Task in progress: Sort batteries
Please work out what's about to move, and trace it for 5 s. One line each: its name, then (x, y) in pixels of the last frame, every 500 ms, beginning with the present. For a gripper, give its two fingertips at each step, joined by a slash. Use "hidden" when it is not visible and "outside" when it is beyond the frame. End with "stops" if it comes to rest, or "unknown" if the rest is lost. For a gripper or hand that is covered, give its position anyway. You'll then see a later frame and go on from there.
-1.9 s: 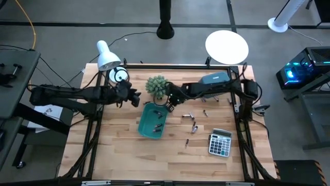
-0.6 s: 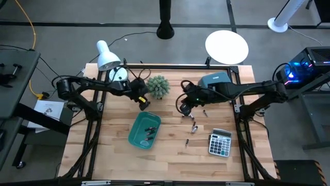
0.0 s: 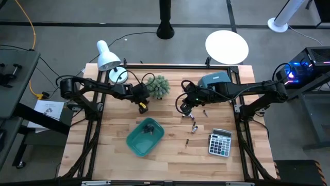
teal green tray: (145, 137) (145, 137) (145, 137) (145, 137) (145, 137) (145, 137) (145, 137) (145, 137) (146, 136) (152, 132) (155, 131)
potted succulent: (158, 87) (158, 87) (158, 87) (158, 87) (157, 83) (156, 79) stops
black and copper battery: (146, 131) (146, 132) hidden (145, 133) (145, 133) (145, 133) (145, 133) (145, 133) (146, 133) (152, 130) (153, 129)
black and copper battery: (148, 129) (148, 129) hidden (147, 129) (147, 129) (147, 129) (147, 129) (147, 129) (147, 129) hidden (166, 132)
robot's left gripper: (147, 103)/(147, 103) (147, 109)/(147, 110) (152, 128)/(152, 132) (142, 108)/(143, 113) (138, 96)/(140, 101) (140, 98)/(143, 102) (138, 103)/(140, 107) (124, 142)/(127, 146) (120, 161)/(124, 164) (138, 145)/(140, 149) (131, 129)/(133, 133)
robot's right gripper: (183, 101)/(183, 101) (184, 101)/(184, 101) (182, 101)/(182, 101) (160, 102)/(160, 102) (160, 90)/(160, 90) (157, 97)/(158, 97) (158, 102)/(160, 97) (163, 105)/(163, 104) (160, 124)/(160, 123) (158, 128)/(158, 127) (169, 122)/(169, 114)

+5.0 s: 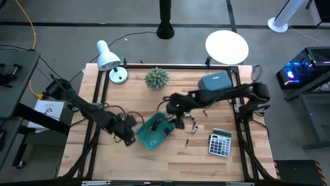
teal green tray: (155, 131) (155, 131) (155, 131) (155, 131) (147, 129) (132, 126) (129, 125) stops
black and copper battery: (153, 129) (153, 129) (153, 129) (153, 129) (144, 127) (130, 125) (127, 125) stops
black and copper battery: (166, 132) (166, 132) (166, 132) (166, 132) (155, 128) (138, 121) (134, 119) stops
robot's left gripper: (131, 129)/(133, 133) (142, 105)/(144, 107) (154, 109)/(155, 110) (140, 91)/(140, 91) (135, 91)/(135, 91) (122, 87)/(122, 87) stops
robot's right gripper: (169, 122)/(169, 114) (202, 90)/(205, 86) (201, 100)/(201, 100) (185, 130)/(185, 130) (163, 129)/(163, 129) (154, 116)/(154, 116) (189, 128)/(189, 128) (195, 124)/(197, 124) (193, 122)/(198, 122) (192, 124)/(196, 124) (190, 115)/(190, 115)

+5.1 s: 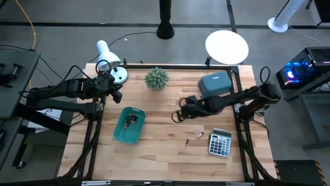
small black battery: hidden hidden hidden (135, 130) (133, 133) (132, 137) stops
small black battery: (187, 143) (187, 143) (187, 143) (187, 143) (187, 143) (187, 143) hidden hidden hidden hidden (131, 130)
silver battery: (200, 135) (204, 138) stops
robot's right gripper: (185, 112)/(185, 112) (151, 106)/(151, 105) (132, 115)/(132, 115) (153, 120)/(155, 114) (188, 131)/(191, 126) (187, 141)/(193, 139) (185, 141)/(190, 141) (189, 142)/(190, 142) (162, 116)/(162, 116) (139, 119)/(139, 119) (134, 121)/(136, 117)

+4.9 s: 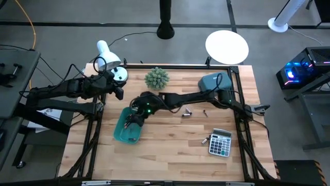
silver calculator: (220, 143) (220, 143) (220, 143) (222, 143) (225, 144) (226, 145) stops
small black battery: (131, 130) (133, 132) (136, 133) stops
robot's right gripper: (130, 121)/(132, 118) (177, 123)/(179, 117) (209, 146)/(211, 140) (206, 144)/(208, 138) (209, 134)/(211, 128) (219, 133)/(221, 127) (215, 137)/(219, 132) (211, 138)/(215, 134) (211, 137)/(216, 134) (211, 136)/(217, 135) (212, 138)/(216, 137)

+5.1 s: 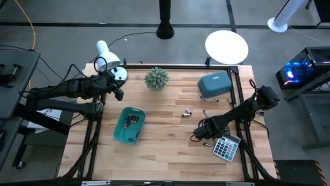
blue tray: (214, 85) (214, 85) (214, 85) (214, 85) (214, 85) (214, 85) (214, 85) (214, 86) (214, 87) (210, 97) (207, 107)
small silver battery: (205, 113) hidden (205, 113) (205, 113) (205, 113) (205, 113) (205, 113) (205, 113) (205, 113) (198, 115) (191, 117)
silver battery: (203, 99) (203, 99) hidden hidden (203, 99) (203, 99) (203, 99) (202, 100) (202, 100) (197, 108) (193, 115)
small silver battery: (216, 99) (216, 99) hidden hidden (216, 99) (216, 99) (216, 99) (216, 100) (216, 100) (219, 113) (220, 129)
robot's left gripper: (125, 81)/(125, 81) (126, 81)/(126, 81) (127, 78)/(127, 78) (127, 78)/(127, 78) (127, 78)/(127, 78) (134, 83)/(134, 83) (171, 97)/(171, 97) (178, 102)/(178, 102) (175, 106)/(175, 106) (168, 106)/(168, 106) (169, 107)/(169, 107)
robot's right gripper: (212, 137)/(215, 137) (208, 134)/(208, 134) (165, 111)/(165, 111) (134, 114)/(134, 114) (140, 114)/(143, 110) (193, 93)/(197, 89) (220, 79)/(221, 79) (222, 67)/(222, 67) (224, 72)/(224, 72) (203, 86)/(203, 86) (204, 92)/(204, 92)

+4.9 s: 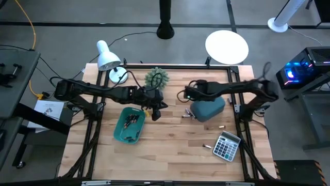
blue tray: (207, 107) (207, 106) (206, 107) (202, 109) (197, 111) (193, 113) (192, 107) (192, 101) (190, 99) (188, 100) (187, 101)
silver battery: (186, 116) (186, 115) (186, 115) hidden hidden hidden hidden hidden hidden hidden (170, 119)
silver battery: (188, 112) (188, 112) (188, 113) hidden hidden hidden hidden hidden hidden hidden (173, 115)
small silver battery: (191, 117) (191, 118) (190, 118) (174, 124) (159, 130) (143, 135) (142, 136) stops
silver battery: (193, 115) (192, 115) (191, 115) (181, 120) (170, 125) (159, 129) (155, 131) (151, 133) stops
small silver battery: (222, 127) (213, 141) stops
robot's left gripper: (167, 106)/(167, 106) (181, 116)/(181, 116) (189, 119)/(189, 119) (176, 114)/(176, 114) (178, 121)/(178, 121) (176, 119)/(176, 119) (176, 117)/(176, 117) (177, 109)/(177, 109) (175, 104)/(175, 104) (166, 100)/(166, 100) (157, 93)/(157, 93)
robot's right gripper: (196, 94)/(196, 94) (227, 84)/(227, 84) (226, 99)/(226, 99) (217, 102)/(217, 102) (216, 105)/(216, 105) (210, 107)/(210, 107) (206, 106)/(206, 106) (204, 100)/(204, 100) (193, 93)/(193, 93) (186, 92)/(186, 92) (198, 92)/(198, 92)

